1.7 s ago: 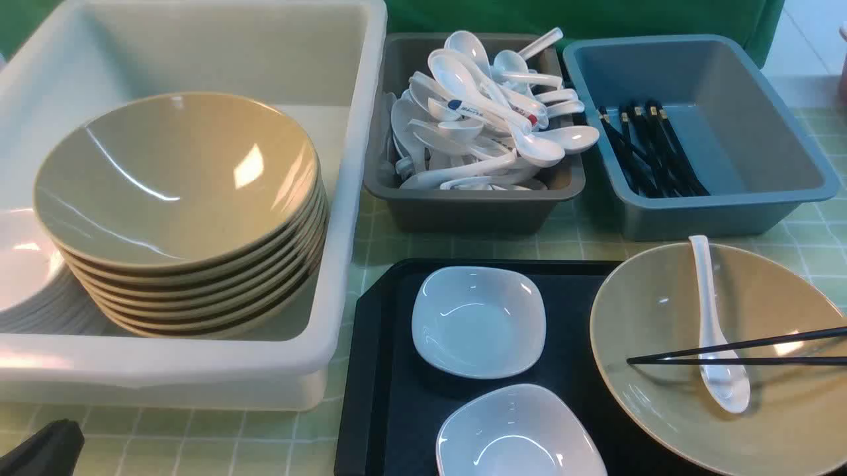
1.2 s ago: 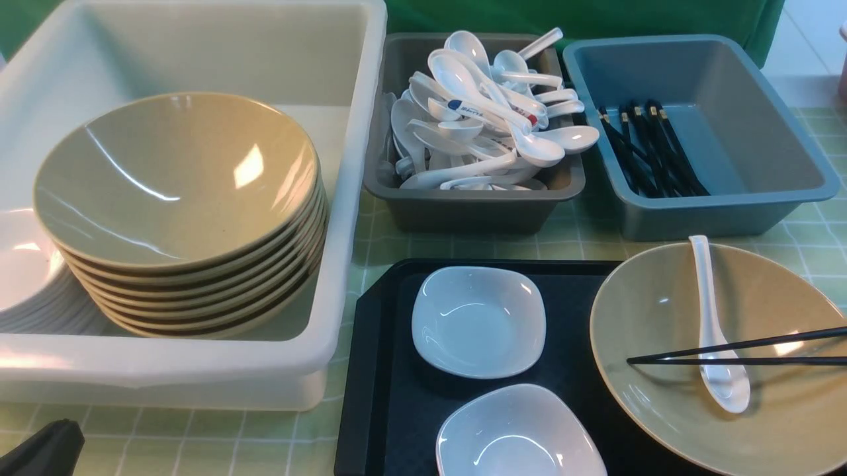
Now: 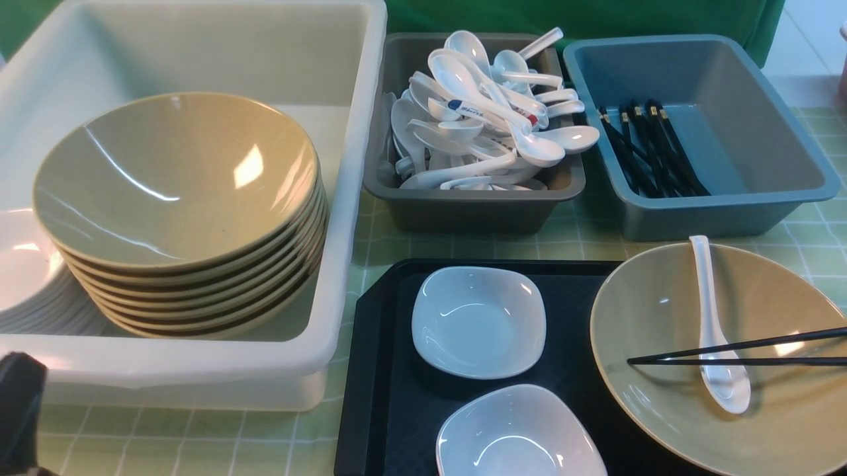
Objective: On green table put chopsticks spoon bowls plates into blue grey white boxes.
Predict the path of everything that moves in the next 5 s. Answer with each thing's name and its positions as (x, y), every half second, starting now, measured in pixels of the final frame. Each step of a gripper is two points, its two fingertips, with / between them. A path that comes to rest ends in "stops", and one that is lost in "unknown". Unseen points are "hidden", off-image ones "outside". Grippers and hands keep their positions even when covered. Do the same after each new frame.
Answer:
pair of black chopsticks: (757, 352) (757, 352) (757, 352) (757, 352) (757, 352) (751, 344) (736, 274) (708, 149) (665, 118) (647, 145) (643, 148)
robot's left gripper: (25, 364)/(25, 364) outside outside (288, 384)/(288, 384) (357, 442)/(357, 442) (355, 431)/(355, 431) (357, 404)/(357, 404) (441, 272)/(441, 272) (478, 274)/(478, 274) (465, 329)/(465, 329) (359, 339)/(359, 339)
robot's right gripper: outside outside outside (788, 269)/(812, 254) (761, 371)/(784, 309) (785, 362)/(792, 347) (725, 314)/(727, 311) (685, 96)/(686, 96) (665, 89)/(668, 91) (694, 51)/(720, 66) (704, 251)/(747, 237)

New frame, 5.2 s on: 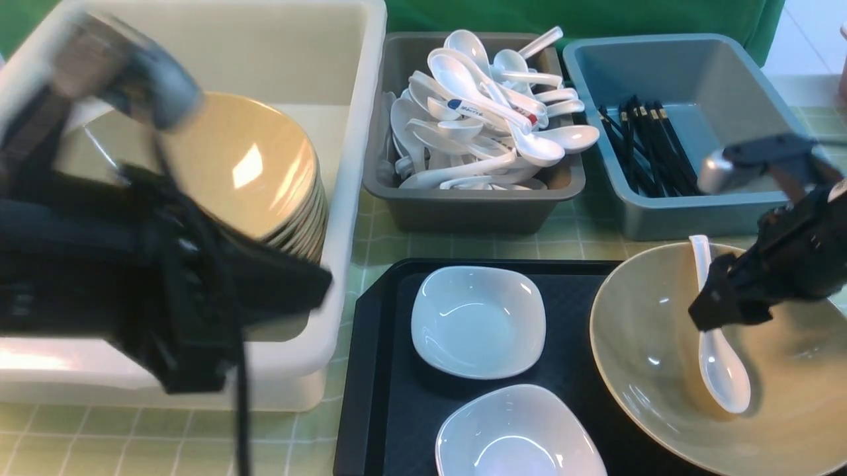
white soup spoon: (717, 336) (717, 333) (644, 169) (518, 89) (487, 121) (486, 131) stops
large tan bowl: (736, 360) (738, 359) (738, 358) (738, 358) (738, 358) (738, 358) (739, 359) (743, 361) (701, 295) (574, 202) (402, 187)
robot's left gripper: (315, 285)/(315, 285) (228, 116)/(228, 116) (186, 178)/(186, 178) (231, 213)/(231, 213) (233, 224)/(233, 224) (319, 253)/(319, 253) (526, 308)/(530, 309) (599, 296)/(639, 297) (612, 313)/(614, 314) (343, 51)/(345, 50) (59, 175)/(60, 173)
robot's right gripper: (701, 295)/(747, 284) (694, 319)/(714, 316) (644, 156)/(664, 151) (484, 55)/(501, 52) (495, 28)/(534, 18) (665, 144)/(706, 117) (817, 352)/outside outside outside (817, 206)/(821, 201) (659, 172)/(662, 168)

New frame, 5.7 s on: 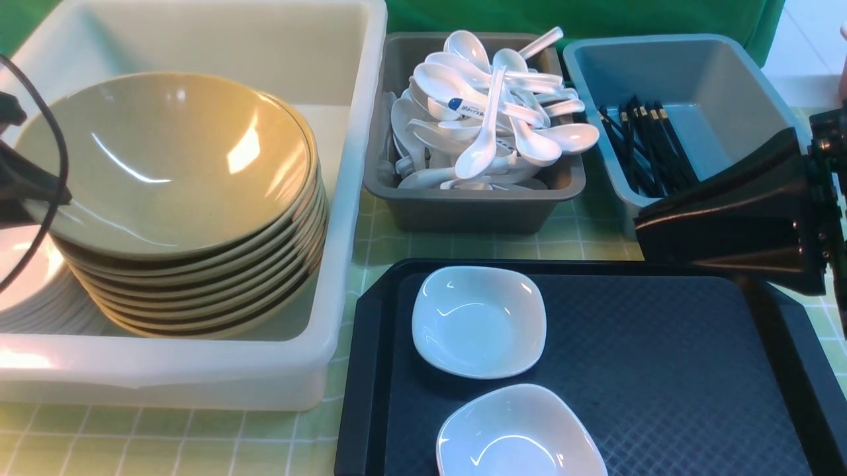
small white dish: (479, 321) (479, 321) (479, 321) (479, 321) (485, 323) (496, 326) (507, 328) (548, 336) (567, 319) (480, 255) (321, 169)
robot's left gripper: (50, 205)/(64, 193) outside/(44, 175) (182, 155)/(250, 141) (437, 272)/(498, 275) (423, 276)/(482, 288) (398, 283)/(453, 295) (426, 324)/(469, 332) (500, 330)/(503, 330) (513, 298)/(514, 298) (521, 263)/(522, 263) (391, 99)/(392, 98)
robot's right gripper: (653, 197)/(657, 190) (653, 213)/(657, 205) (653, 218)/(657, 209) (655, 260)/(658, 247) (656, 267)/(659, 252) (658, 278)/(660, 261) (658, 282)/(661, 264) (658, 282)/(661, 263) (658, 283)/(661, 263) (651, 250)/(657, 229) (625, 123)/(635, 101)

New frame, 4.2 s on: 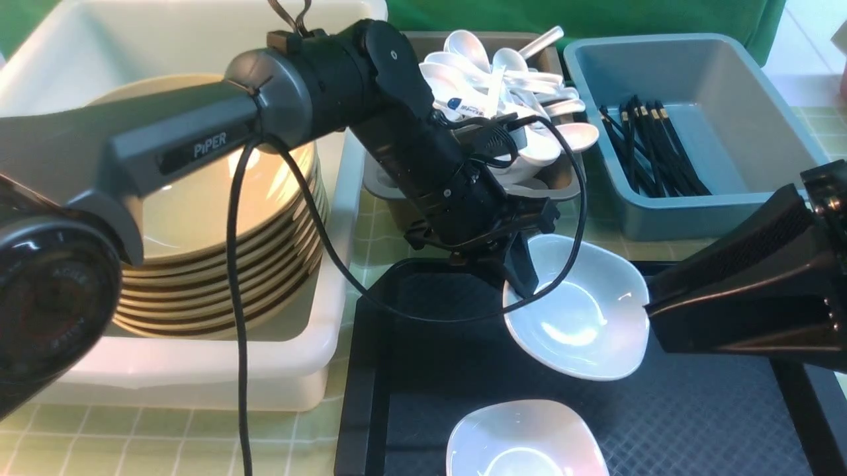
small white dish: (576, 307) (416, 221) (257, 135) (77, 110) (2, 194) (3, 249) (3, 251) (3, 251) hidden hidden (3, 251)
small white dish: (527, 461) (527, 461) (527, 461) (527, 461) (527, 461) (527, 461) (527, 461) (527, 461) (527, 461) (521, 455) (510, 274)
robot's left gripper: (525, 291)/(526, 291) (495, 209)/(496, 208) (271, 123)/(272, 123) outside outside outside outside (376, 256)/(425, 289) (504, 375)/(516, 426) (499, 419)/(502, 432) (477, 238)/(478, 239)
robot's right gripper: (657, 281)/(661, 260) (642, 209)/(650, 188) (504, 138)/(517, 112) (379, 218)/(393, 190) (378, 221)/(392, 192) (392, 259)/(405, 227) (548, 272)/(559, 236) (760, 418)/(769, 373) (775, 410)/(784, 364) (775, 411)/(784, 364) (761, 393)/(771, 346)

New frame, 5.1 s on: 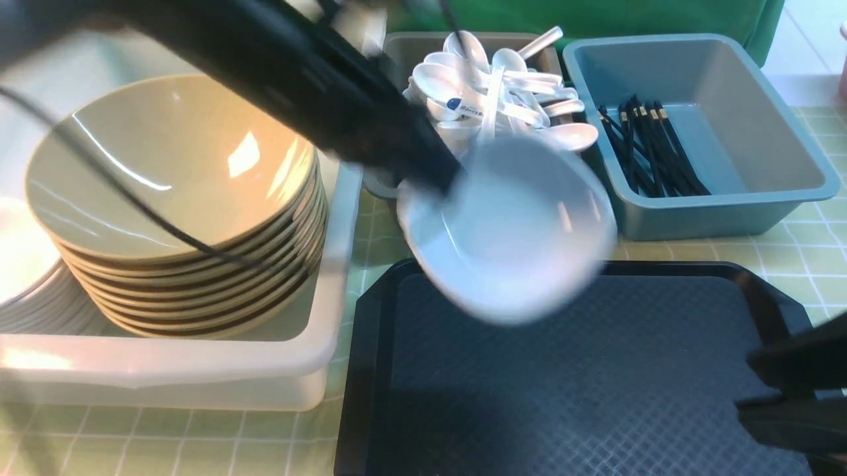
small white dish: (507, 229) (190, 139) (2, 121) (1, 196) (0, 241) stops
robot's left gripper: (453, 190)/(454, 190) (57, 90)/(58, 89) outside outside outside outside outside (194, 91)/(194, 91) (147, 373)/(147, 373) (47, 405)/(47, 405) (106, 403)/(106, 403)
robot's right gripper: (749, 382)/(759, 336) (558, 200)/(572, 157) (490, 234)/(503, 196) (492, 236)/(504, 198) (489, 231)/(502, 193) (488, 222)/(501, 184) (706, 67)/(732, 47) outside outside outside outside

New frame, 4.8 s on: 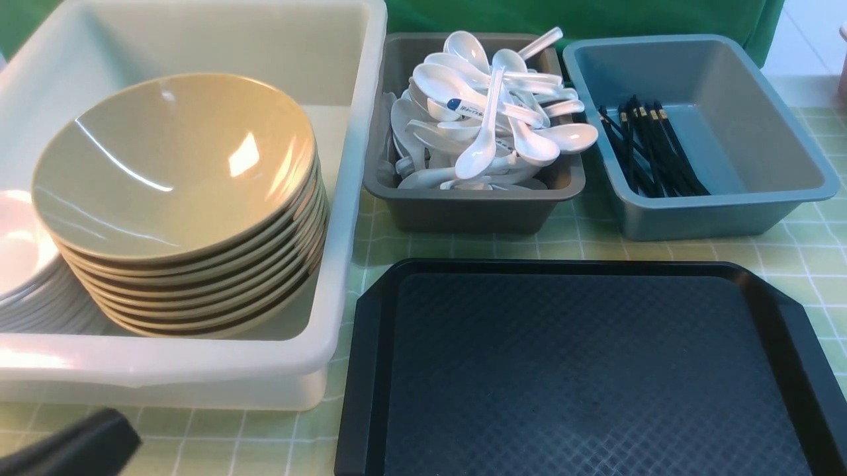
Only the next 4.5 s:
robot's left gripper: (116, 426)/(116, 426) (77, 408)/(77, 408) (71, 429)/(71, 429) stops

